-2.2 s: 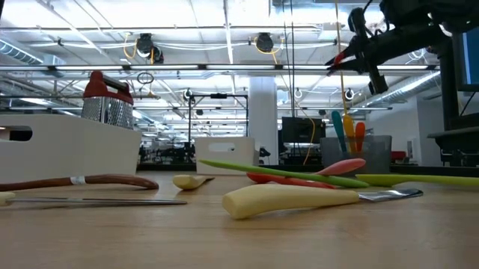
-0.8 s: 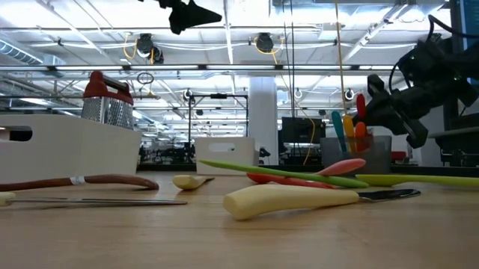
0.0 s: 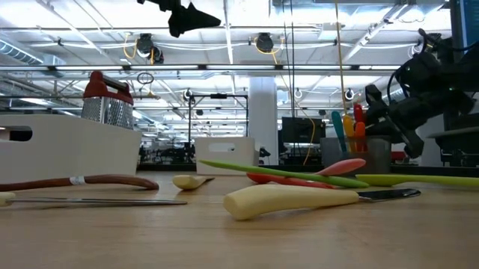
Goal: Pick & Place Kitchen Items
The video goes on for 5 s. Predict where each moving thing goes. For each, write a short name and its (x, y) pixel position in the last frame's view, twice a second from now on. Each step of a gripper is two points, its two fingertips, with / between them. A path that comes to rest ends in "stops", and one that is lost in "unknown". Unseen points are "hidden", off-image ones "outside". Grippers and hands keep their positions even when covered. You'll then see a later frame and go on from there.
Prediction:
small red utensil: (360, 132) (352, 127) (335, 144) (340, 148) stops
robot's left gripper: (222, 21)/outside (222, 21)/outside (222, 21)/outside (221, 22)/outside (221, 22)/outside (220, 25)/outside (216, 15)/outside (170, 20)/outside (146, 16)/outside (137, 10)/outside (115, 11)/outside
robot's right gripper: (349, 137)/(353, 142) (343, 120)/(347, 130) (337, 106)/(340, 117) (335, 69)/(334, 82) (336, 40)/(331, 54) (333, 42)/(329, 56) (329, 13)/(322, 28) (294, 39)/(295, 53) (290, 41)/(294, 55) (254, 46)/(261, 58) (257, 85)/(267, 93)

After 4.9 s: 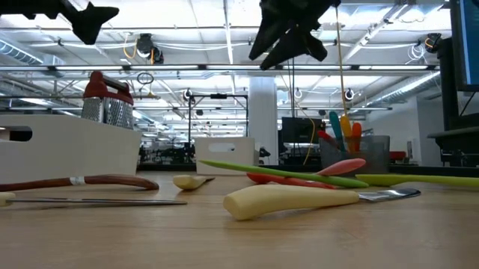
robot's left gripper: (119, 11)/outside (110, 9)/outside (109, 10)/outside (109, 11)/outside (109, 11)/outside (110, 12)/outside (110, 15)/outside stops
robot's right gripper: (253, 73)/(263, 81) (261, 94)/(270, 103) (248, 82)/(256, 92) (251, 79)/(258, 91) (295, 93)/(316, 112) (317, 97)/(347, 113) (317, 138)/(350, 150) (316, 157)/(349, 166) (323, 174)/(358, 185) (326, 198)/(361, 208) (325, 202)/(345, 209)

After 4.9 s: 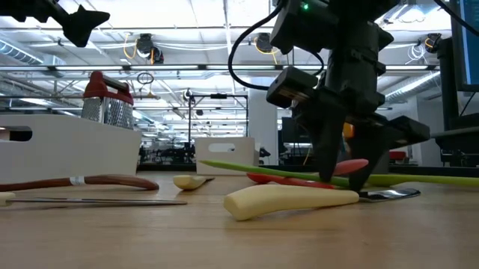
pink silicone spatula: (323, 173) (325, 163) (326, 152) (352, 93) (353, 52) (345, 78) (342, 108) (342, 126) (336, 130) (331, 138) (331, 143)
robot's right gripper: (322, 201)/(349, 209) (319, 199)/(326, 202) (329, 180)/(336, 183) (355, 115)/(362, 117) (350, 63)/(355, 65) (336, 72)/(340, 74) (329, 113)/(332, 115) (331, 121)/(335, 123) (332, 122)/(338, 127) (317, 100)/(320, 104) (312, 83)/(314, 87)

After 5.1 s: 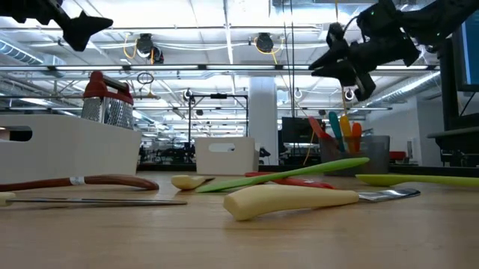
robot's right gripper: (310, 75)/(312, 79) (307, 47)/(309, 53) (312, 35)/(313, 43) (327, 31)/(325, 41) (320, 58)/(315, 65) (340, 101)/(323, 110) (343, 139)/(320, 148) (336, 158)/(317, 163) (337, 199)/(319, 197) (327, 193)/(311, 192) (324, 198)/(308, 196)

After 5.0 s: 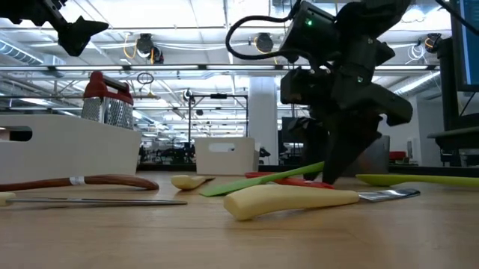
green silicone spatula: (276, 176) (275, 176) (277, 164) (278, 151) (281, 136) (290, 87) (322, 66) (351, 64) (357, 76) (363, 89) (362, 104)
robot's right gripper: (324, 198)/(308, 196) (320, 199)/(311, 198) (321, 198)/(318, 198) (318, 174)/(315, 174) (319, 151)/(316, 151) (323, 105)/(322, 107) (339, 80)/(342, 82) (362, 74)/(366, 75) (366, 78)/(371, 79) (369, 90)/(374, 90) (357, 121)/(361, 122)

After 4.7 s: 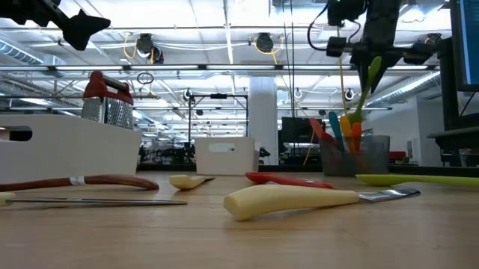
green silicone spatula: (365, 93) (360, 111) (356, 128) (351, 145) (351, 148) stops
robot's right gripper: (366, 101)/(371, 101) (356, 130)/(361, 131) (355, 142)/(363, 144) (351, 138)/(361, 142) (351, 137)/(360, 140) (351, 131)/(360, 135) (351, 113)/(360, 117) (352, 83)/(359, 89) (362, 69)/(368, 77) (384, 57)/(388, 68) (397, 91)/(399, 101)

